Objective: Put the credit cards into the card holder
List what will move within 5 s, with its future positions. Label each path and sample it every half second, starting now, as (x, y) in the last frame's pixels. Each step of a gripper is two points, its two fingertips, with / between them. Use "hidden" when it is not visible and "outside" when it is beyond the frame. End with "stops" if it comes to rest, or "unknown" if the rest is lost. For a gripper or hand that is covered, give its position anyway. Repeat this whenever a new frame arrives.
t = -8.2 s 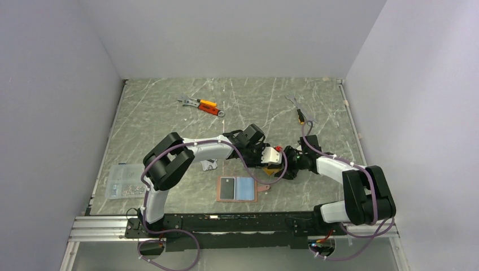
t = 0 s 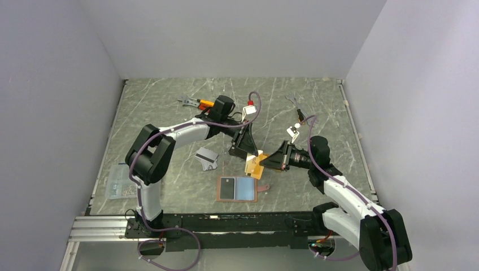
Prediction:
orange card with black stripe: (257, 167) (255, 166) (255, 165) (258, 166) (267, 166) (274, 164) (268, 159) (262, 154) (256, 149) (255, 148) (258, 158)
gold credit card: (251, 162) (250, 162) (250, 161) (250, 156) stops
robot's left gripper: (258, 154)/(257, 154) (254, 155)/(254, 155) (255, 154)/(255, 154) (256, 152)/(256, 152) (256, 139)/(256, 139) (273, 148)/(274, 148) (254, 137)/(254, 138) (254, 149)/(253, 150) (255, 149)/(255, 149) (255, 148)/(255, 148) (253, 144)/(253, 145)
robot's right gripper: (260, 162)/(260, 162) (261, 159)/(261, 159) (260, 158)/(260, 158) (263, 157)/(263, 157) (273, 160)/(273, 161) (282, 156)/(282, 156) (275, 152)/(275, 152) (269, 143)/(269, 143) (261, 141)/(262, 141) (255, 147)/(256, 148) (259, 154)/(259, 154)

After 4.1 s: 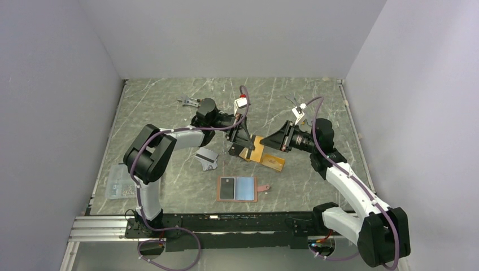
orange card with black stripe: (255, 148) (255, 148) (259, 160) (258, 181) (259, 186) (256, 185) (253, 185) (249, 185) (238, 187) (244, 192) (243, 193)
robot's left gripper: (255, 149)/(255, 149) (254, 148)/(254, 148) (250, 143)/(250, 146) (221, 175)/(221, 180) (220, 177)/(221, 183) (220, 178)/(220, 184) (220, 178)/(220, 184) (219, 177)/(219, 183) (217, 172)/(217, 177) (221, 185)/(219, 191) (219, 185)/(217, 191)
robot's right gripper: (260, 141)/(262, 142) (255, 147)/(255, 147) (259, 159)/(259, 159) (256, 181)/(256, 181) (258, 184)/(258, 184) (255, 185)/(255, 185) (251, 186)/(251, 186) (245, 183)/(245, 183) (236, 186)/(236, 186) (242, 191)/(242, 191) (241, 192)/(241, 192)

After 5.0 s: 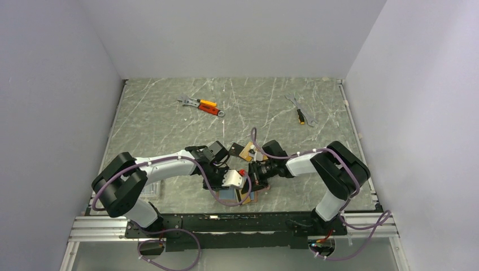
orange card with black stripe: (243, 193) (241, 190) (241, 187) (240, 181) (239, 183) (239, 187) (238, 187) (237, 187) (236, 187) stops
robot's right gripper: (241, 192)/(241, 192) (240, 188)/(240, 188) (238, 185)/(238, 185) (238, 180)/(238, 180) (238, 182)/(238, 182) (237, 185)/(237, 185) (235, 185)/(235, 185) (233, 185)/(234, 186) (232, 183)/(241, 185) (227, 184)/(237, 186) (227, 183)/(239, 184)

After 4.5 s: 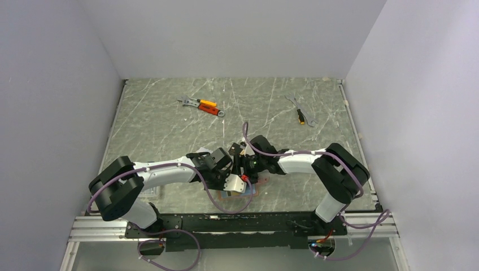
robot's right gripper: (227, 184)/(237, 186) (227, 183)/(239, 184) (233, 182)/(242, 183) (236, 184)/(240, 185) (230, 187)/(234, 187) (239, 185)/(239, 185) (234, 188)/(234, 188) (242, 184)/(254, 184) (251, 188)/(262, 191) (247, 183)/(255, 187) (247, 184)/(250, 185)

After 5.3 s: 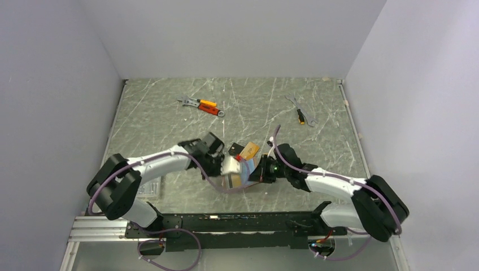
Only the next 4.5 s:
orange card with black stripe: (234, 177) (219, 171) (220, 170) hidden hidden hidden hidden hidden hidden hidden
brown card holder with blue sleeves: (239, 174) (227, 167) (228, 165) (231, 168) (237, 180) (239, 185) (240, 185) (241, 186) stops
robot's left gripper: (217, 175)/(217, 176) (214, 149)/(214, 150) (217, 166)/(217, 168) (222, 171)/(221, 172) (226, 182)/(226, 183) (232, 182)/(232, 183) (235, 182)/(235, 182) (236, 183)/(236, 183) (240, 188)/(240, 188) (239, 194)/(239, 194)
robot's right gripper: (248, 179)/(248, 179) (239, 172)/(239, 171) (237, 168)/(237, 168) (231, 174)/(231, 174) (235, 188)/(235, 188) (235, 189)/(239, 190) (239, 187)/(248, 190) (252, 189)/(258, 191) (262, 188)/(267, 190) (262, 180)/(266, 182)

